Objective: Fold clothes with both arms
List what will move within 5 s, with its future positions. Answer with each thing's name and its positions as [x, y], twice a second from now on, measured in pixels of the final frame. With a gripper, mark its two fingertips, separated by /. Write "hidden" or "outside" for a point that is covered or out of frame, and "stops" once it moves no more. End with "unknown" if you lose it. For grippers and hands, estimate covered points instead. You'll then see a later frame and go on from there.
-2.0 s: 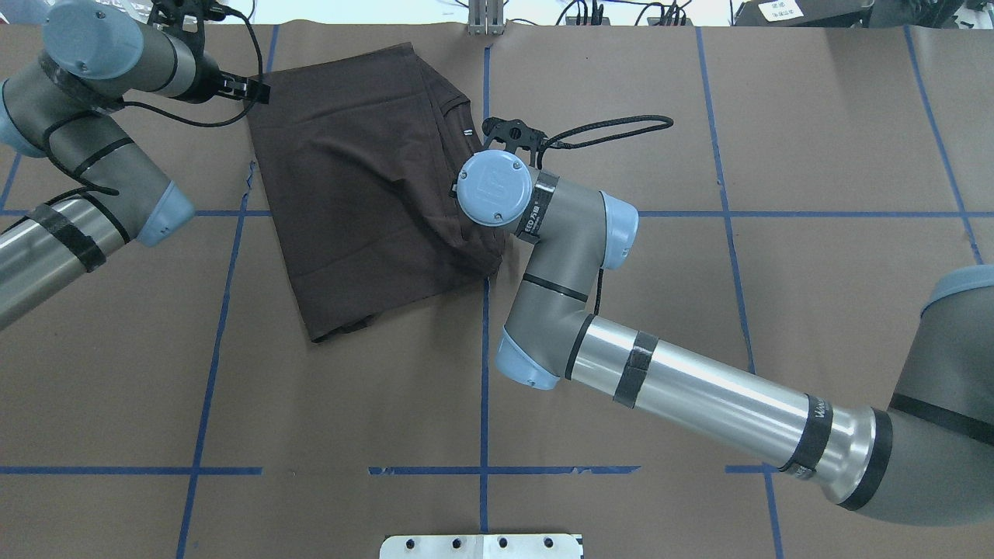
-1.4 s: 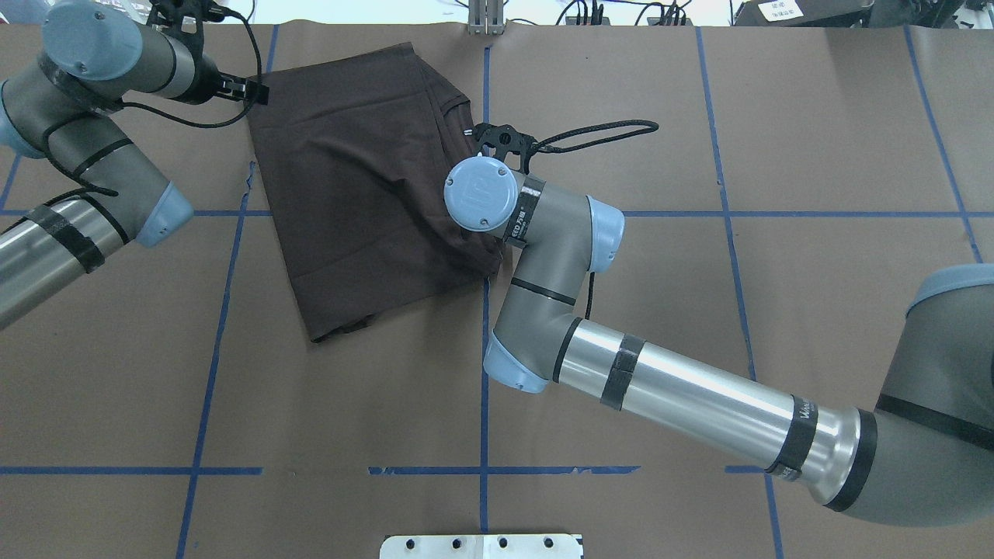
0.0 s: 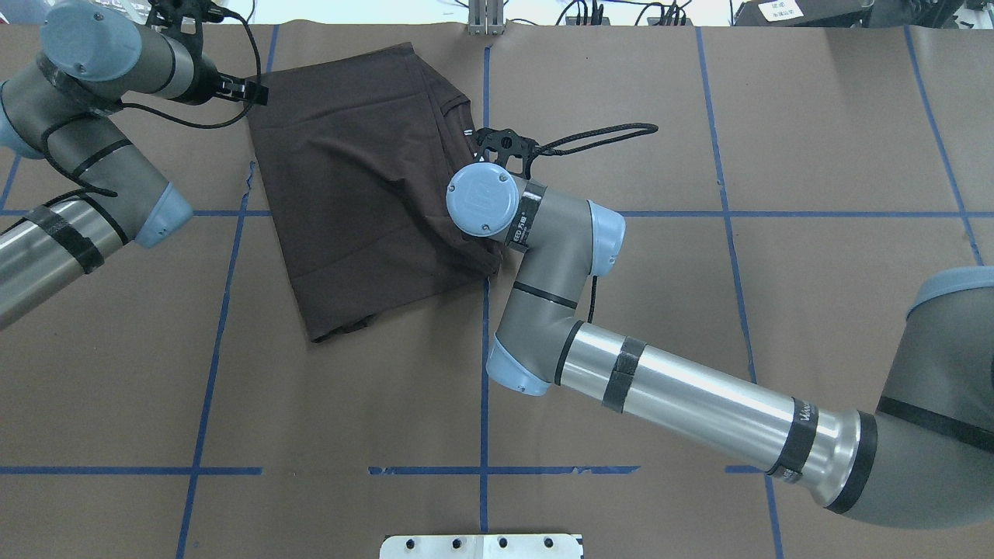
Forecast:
dark brown T-shirt: [374, 189] [384, 198] [464, 268] [487, 289] [492, 292] [492, 292] [492, 292] [492, 292] [494, 293] [499, 295] [506, 298]
robot's left gripper: [212, 87]/[264, 99] [215, 87]/[267, 99] [219, 90]/[271, 102] [221, 91]/[273, 103] [221, 91]/[273, 104] [222, 92]/[273, 104] [223, 94]/[275, 104] [224, 96]/[276, 107] stops
robot's right gripper: [496, 210]/[496, 210] [517, 249]/[517, 249] [575, 336]/[576, 337] [604, 365]/[607, 365] [568, 369]/[609, 371] [545, 385]/[586, 389] [550, 406]/[579, 409] [557, 406]/[571, 408] [585, 398]/[586, 398] [613, 395]/[614, 395] [604, 401]/[627, 403]

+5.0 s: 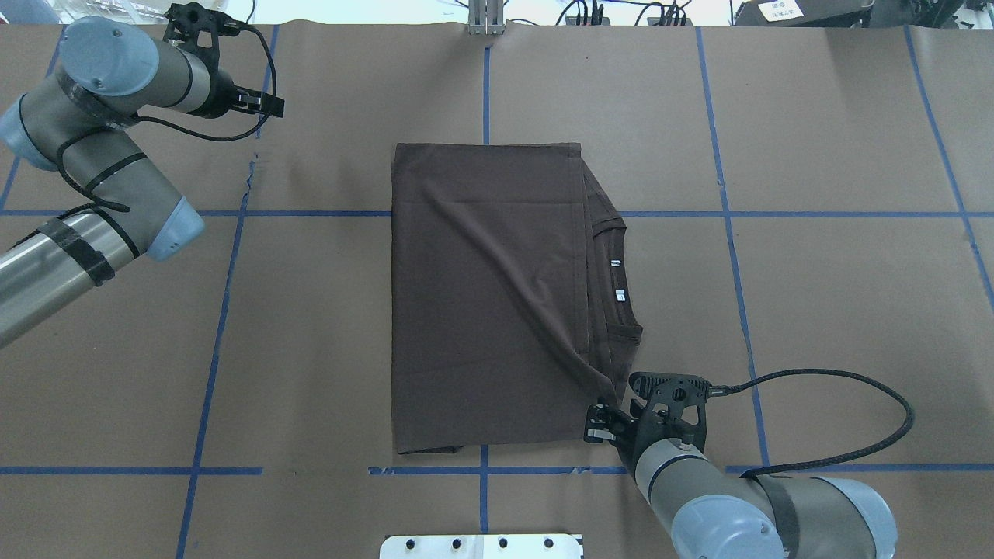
robot's left gripper: [230, 102]/[281, 112] [272, 153]/[322, 153] [322, 297]/[368, 282] [372, 400]/[398, 386] [392, 438]/[418, 424] [401, 443]/[425, 430] [415, 437]/[416, 436] [418, 436]/[419, 436] stops
robot's right gripper: [603, 401]/[629, 402] [594, 380]/[654, 389] [597, 359]/[655, 374] [604, 346]/[661, 362] [605, 345]/[661, 362] [605, 346]/[661, 362] [604, 347]/[661, 363] [587, 344]/[642, 368] [589, 364]/[643, 386] [589, 387]/[630, 402] [591, 395]/[626, 408]

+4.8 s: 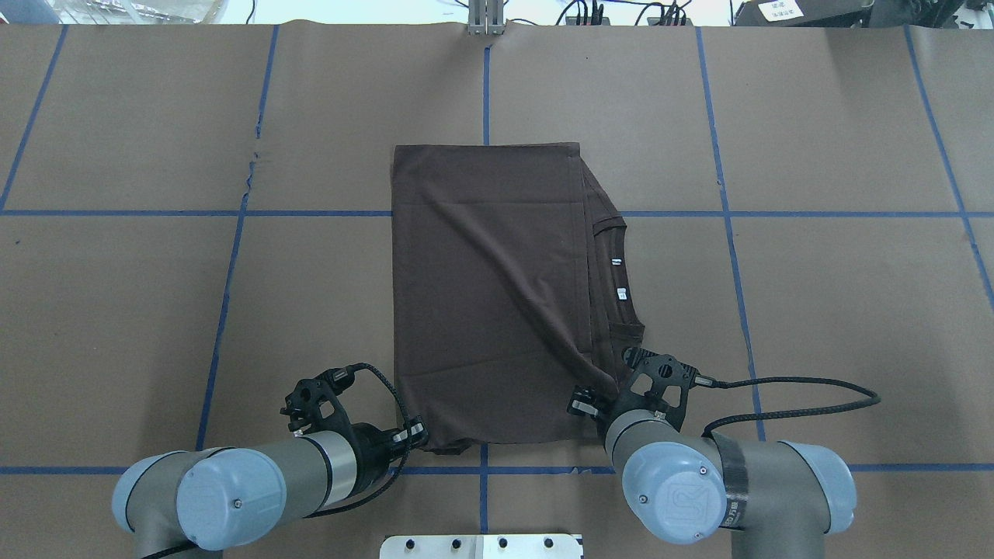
dark brown T-shirt: [506, 298] [506, 298] [506, 298] [506, 298] [506, 298] [493, 321] [476, 345] [474, 337] [472, 329] stops
robot's left gripper: [424, 436]/[425, 436] [423, 436]/[424, 435] [423, 436]/[424, 435] [423, 436]/[424, 435] [423, 436]/[424, 435] [411, 446]/[412, 446] [359, 479]/[360, 479] [375, 399]/[376, 399] [372, 325]/[374, 324] [368, 309]/[370, 309] [367, 307]/[368, 307]
robot's right gripper: [589, 393]/[628, 406] [592, 396]/[626, 408] [594, 396]/[626, 408] [601, 399]/[616, 404] [604, 400]/[606, 401] [591, 390]/[594, 391] [611, 401]/[614, 403] [578, 356]/[580, 357] [546, 285]/[549, 286] [540, 265]/[543, 266] [541, 264]/[545, 266]

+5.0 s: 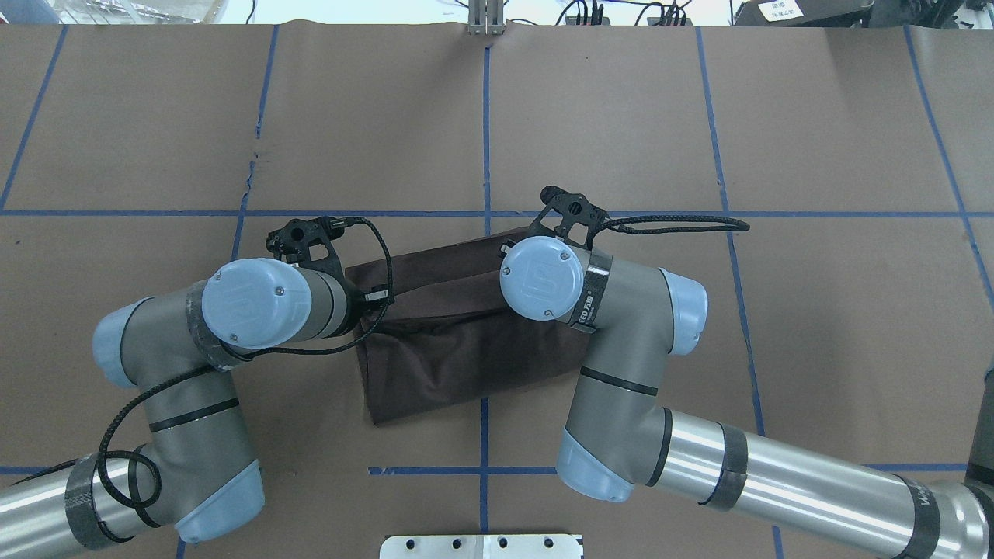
robot's left gripper: [367, 307]/[368, 307] [338, 291]/[380, 285] [326, 284]/[384, 278] [324, 284]/[383, 278] [324, 284]/[382, 278] [324, 285]/[382, 278] [324, 285]/[383, 278] [328, 290]/[387, 284] [341, 296]/[398, 291] [339, 296]/[395, 291] [308, 257]/[364, 255]
robot's right gripper: [539, 263]/[547, 267] [511, 256]/[555, 274] [494, 296]/[552, 306] [500, 318]/[557, 314] [506, 310]/[562, 304] [512, 275]/[567, 269] [516, 218]/[571, 212] [507, 196]/[564, 192] [510, 207]/[568, 203] stops

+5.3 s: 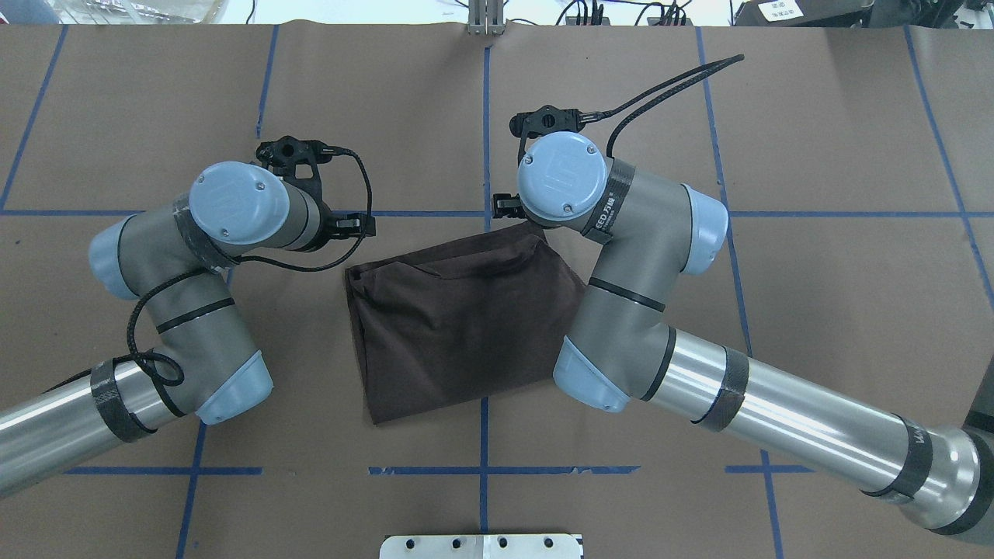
dark brown T-shirt: [469, 320] [469, 320] [469, 320] [469, 320] [468, 319] [448, 308] [425, 289] stops
robot's left gripper: [308, 235]/[364, 233] [338, 257]/[390, 250] [344, 274]/[368, 270] [344, 275]/[358, 273] [350, 275]/[351, 275] [327, 237]/[327, 237] [326, 201]/[326, 201] [304, 182]/[340, 183] [290, 178]/[342, 180] stops
robot's right gripper: [516, 210]/[574, 206] [515, 210]/[574, 206] [518, 211]/[576, 206] [521, 212]/[580, 208] [523, 213]/[581, 209] [525, 212]/[583, 208] [525, 210]/[583, 206] [505, 202]/[562, 205] [488, 208]/[524, 212] [484, 222]/[514, 225] [499, 223]/[500, 223]

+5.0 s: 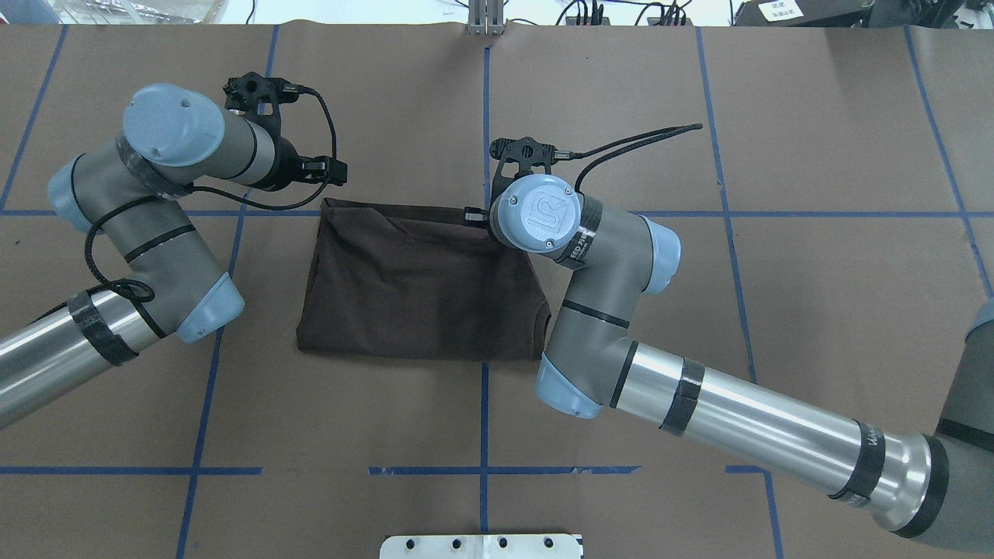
dark brown T-shirt: [421, 284] [438, 274] [452, 265] [467, 255] stops
robot's left gripper: [288, 178]/[341, 180] [289, 178]/[342, 179] [290, 178]/[343, 179] [284, 181]/[338, 183] [201, 194]/[259, 205] outside outside outside outside outside outside
robot's right gripper: [500, 223]/[501, 223] [520, 203]/[522, 203] [548, 180]/[550, 181] [565, 158]/[598, 158] [699, 136]/[759, 125] [954, 182]/outside outside outside outside outside outside

